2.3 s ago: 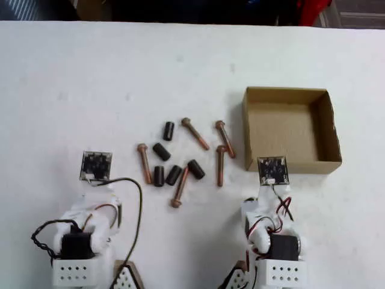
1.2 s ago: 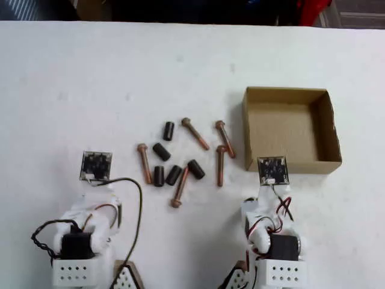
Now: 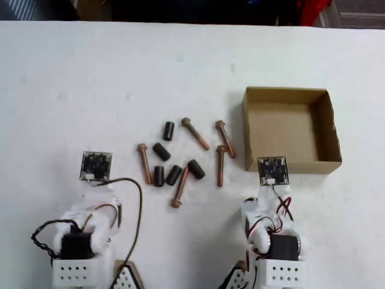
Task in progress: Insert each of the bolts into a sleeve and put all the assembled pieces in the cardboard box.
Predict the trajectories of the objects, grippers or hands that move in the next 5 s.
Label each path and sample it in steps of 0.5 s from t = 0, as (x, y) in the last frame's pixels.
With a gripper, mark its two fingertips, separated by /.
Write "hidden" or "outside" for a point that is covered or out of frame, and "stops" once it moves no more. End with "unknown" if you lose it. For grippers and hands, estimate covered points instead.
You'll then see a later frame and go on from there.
right gripper: (261, 191)/(267, 191) (260, 191)/(266, 191) (245, 181)/(251, 180) (239, 180)/(244, 177) (255, 177)/(260, 174) (250, 171)/(258, 167) (226, 168)/(236, 162) (202, 164)/(214, 157) (188, 172)/(204, 163) stops

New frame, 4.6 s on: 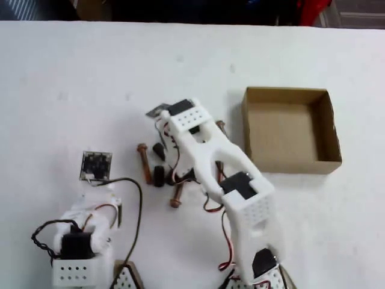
black sleeve: (196, 169) (196, 169) (203, 167) hidden hidden hidden hidden hidden hidden hidden (220, 149)
right gripper: (185, 176)/(203, 167) (186, 172)/(205, 164) (192, 166)/(210, 160) (198, 166)/(213, 160) (203, 166)/(216, 161) (209, 167)/(219, 162) (211, 168)/(221, 163) (210, 168)/(220, 163) (211, 167)/(221, 162) (213, 163)/(223, 158) (214, 155)/(224, 150)

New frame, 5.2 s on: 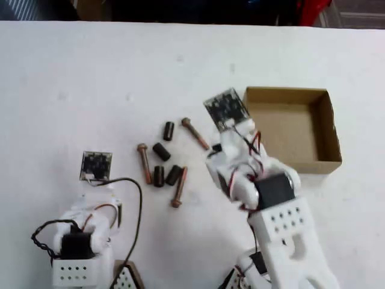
black sleeve: (220, 149) (218, 157) (220, 160) (220, 161) (220, 165) (220, 166) (219, 165) (219, 164) (217, 158) (211, 161) (210, 162)
left gripper: (101, 188)/(107, 188) (101, 188)/(107, 188) (101, 188)/(107, 188) (101, 188)/(107, 188) (101, 188)/(107, 188) (95, 181)/(101, 181) (76, 155)/(82, 157) (72, 140)/(78, 142) (103, 145)/(110, 147) (122, 150)/(129, 151) (126, 152)/(135, 153)
right gripper: (214, 151)/(225, 146) (211, 160)/(224, 154) (212, 163)/(226, 157) (212, 164)/(226, 158) (212, 167)/(226, 162) (212, 168)/(226, 163) (212, 168)/(226, 162) (211, 166)/(225, 161) (210, 160)/(224, 155) (204, 163)/(218, 157) (203, 164)/(217, 158)

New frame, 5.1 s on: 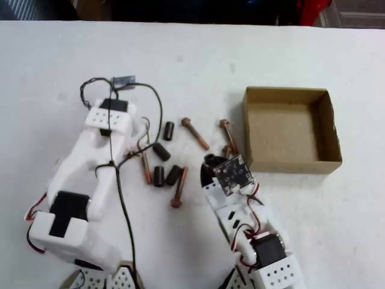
black sleeve: (211, 162) (211, 162) (211, 162) (211, 162) (211, 162) (211, 162) (201, 161) (184, 159) (171, 157) (173, 156) (175, 156)
copper bolt: (145, 163) (145, 163) (145, 163) (141, 164) (139, 165) (138, 165) hidden hidden hidden (90, 128) (93, 123)
left gripper: (127, 153)/(135, 153) (128, 156)/(150, 151) (130, 158)/(153, 153) (132, 159)/(146, 155) (132, 158)/(141, 156) (133, 157)/(141, 156) (127, 154)/(135, 154) (117, 149)/(125, 150) (106, 143)/(114, 144) (91, 132)/(100, 134) (88, 124)/(100, 123)
right gripper: (203, 164)/(217, 158) (203, 164)/(217, 158) (203, 164)/(217, 158) (203, 164)/(217, 158) (203, 164)/(217, 158) (203, 164)/(217, 158) (193, 163)/(207, 156) (176, 161)/(190, 153) (163, 159)/(177, 151) (165, 159)/(179, 150) (166, 159)/(181, 149)

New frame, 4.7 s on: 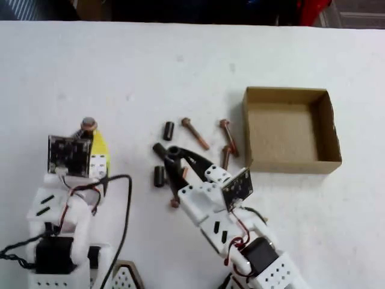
copper bolt: (90, 128) (96, 120) (106, 110) (128, 103) (150, 100) (162, 104) (165, 105) (164, 105) (163, 104) (164, 110) (165, 118)
left gripper: (85, 128)/(95, 129) (91, 121)/(103, 119) (100, 110)/(113, 108) (122, 103)/(136, 103) (143, 100)/(157, 102) (155, 103)/(170, 106) (157, 104)/(173, 107) (157, 104)/(173, 106) (156, 103)/(172, 104) (156, 109)/(173, 111) (158, 118)/(174, 119)

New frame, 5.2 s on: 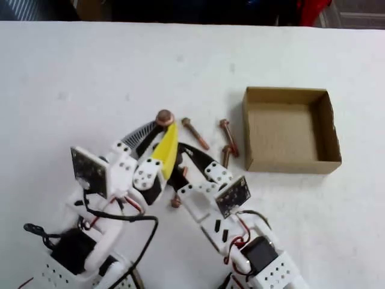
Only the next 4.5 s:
black sleeve: (176, 154) (175, 154) (174, 154) (173, 154) (180, 153) (188, 151) (192, 152) (213, 156) (243, 154) hidden
copper bolt: (165, 122) (167, 128) (168, 134) (170, 140) (178, 142) (186, 144) (191, 148) (213, 151) (243, 149) hidden
left gripper: (158, 121)/(174, 123) (160, 127)/(175, 129) (161, 133)/(176, 135) (162, 139)/(177, 141) (136, 132)/(161, 134) (110, 125)/(145, 126) (73, 127)/(119, 126) (81, 144)/(115, 145) (84, 160)/(105, 159) (88, 166)/(108, 163)
right gripper: (168, 156)/(181, 144) (167, 156)/(181, 145) (167, 157)/(181, 146) (166, 157)/(180, 146) (173, 154)/(188, 144) (179, 150)/(195, 142) (183, 151)/(199, 143) (206, 154)/(221, 149) (257, 147)/(271, 143) (282, 132)/(294, 129)

